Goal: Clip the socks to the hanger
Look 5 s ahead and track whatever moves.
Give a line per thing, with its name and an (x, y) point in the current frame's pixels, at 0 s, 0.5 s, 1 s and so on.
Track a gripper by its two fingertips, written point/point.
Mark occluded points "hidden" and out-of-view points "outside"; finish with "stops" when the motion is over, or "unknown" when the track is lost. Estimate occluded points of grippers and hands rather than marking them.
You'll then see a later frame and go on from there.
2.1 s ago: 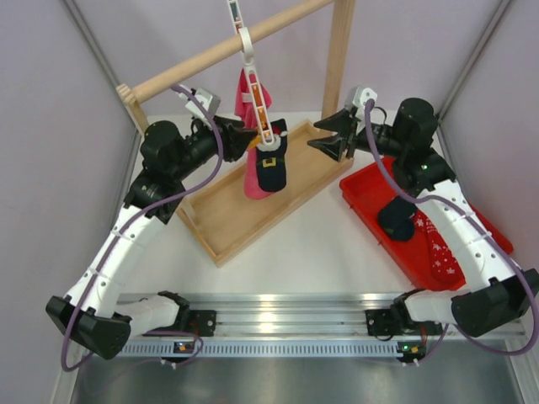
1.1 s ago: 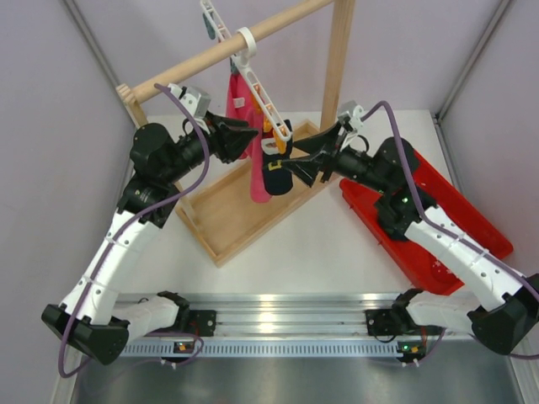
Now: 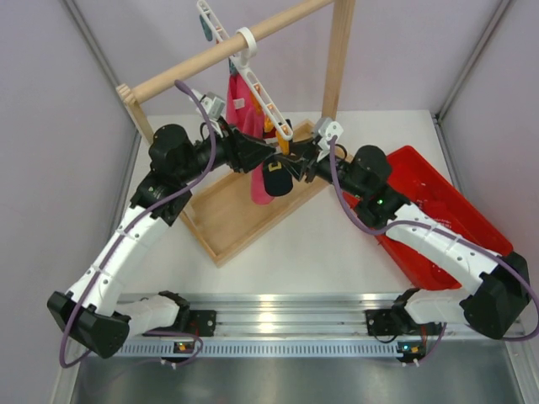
robot's left gripper: (265, 141)/(274, 147) (268, 142)/(278, 148) (277, 143)/(289, 152) (276, 135)/(290, 144) (282, 132)/(292, 139) (288, 136)/(292, 139) stops
robot's right gripper: (276, 154)/(282, 145) (279, 145)/(282, 141) (278, 147)/(281, 143) (281, 147)/(284, 144) (281, 147)/(284, 143) (284, 159)/(294, 147) (329, 171)/(346, 153) (393, 201)/(411, 192) (411, 199)/(425, 201) (408, 206)/(417, 210) (407, 202)/(414, 204)

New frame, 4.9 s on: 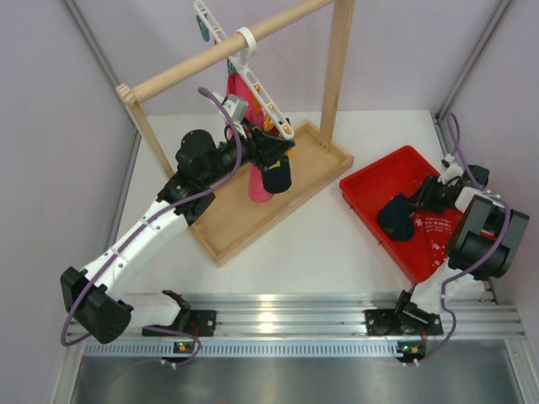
dark navy sock: (397, 217) (397, 199) (360, 171) (324, 196) (308, 187) (305, 183) (303, 186) (303, 186) (306, 184) (308, 181) (299, 175)
white clip hanger: (245, 72) (246, 72) (248, 73) (253, 78) (258, 80) (257, 81) (256, 81) (256, 81) (256, 81) (256, 80) (247, 80)
navy sock with yellow buckle: (276, 161) (277, 161) (280, 161) (285, 162) (287, 164) (287, 166) (287, 167) (287, 167) (287, 167) (287, 167) (281, 162)
pink socks: (251, 135) (252, 135) (253, 135) (260, 140) (263, 141) (263, 144) (261, 144) (261, 144) (261, 144) (261, 144) (249, 140)
robot's left gripper: (288, 138)/(292, 141) (288, 138)/(293, 141) (291, 139)/(295, 143) (295, 139)/(298, 143) (301, 144)/(303, 149) (303, 147)/(305, 152) (303, 147)/(305, 151) (303, 148)/(305, 153) (302, 148)/(304, 153) (301, 148)/(303, 153) (290, 157)/(298, 173)
robot's right gripper: (407, 202)/(415, 205) (408, 198)/(409, 198) (369, 163)/(369, 162) (324, 170)/(324, 169) (308, 163)/(308, 163) (305, 160)/(305, 160) (303, 164)/(303, 163) (303, 164)/(303, 163) (303, 159)/(303, 158) (302, 155)/(302, 154) (302, 151)/(303, 145)

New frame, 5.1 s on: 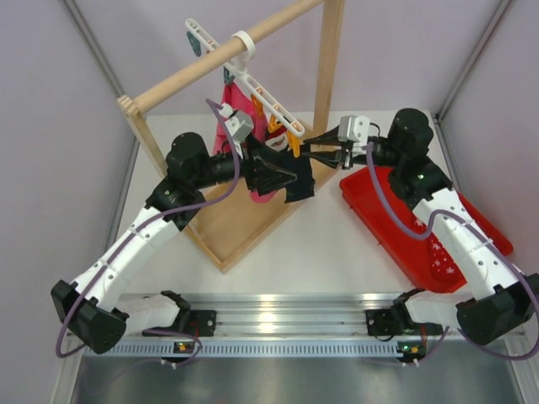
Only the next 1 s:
robot's left gripper: (288, 158)/(296, 174) (264, 181)/(281, 203) (224, 192)/(246, 215)
robot's right gripper: (301, 152)/(303, 142) (307, 177)/(318, 141) (343, 201)/(366, 173)

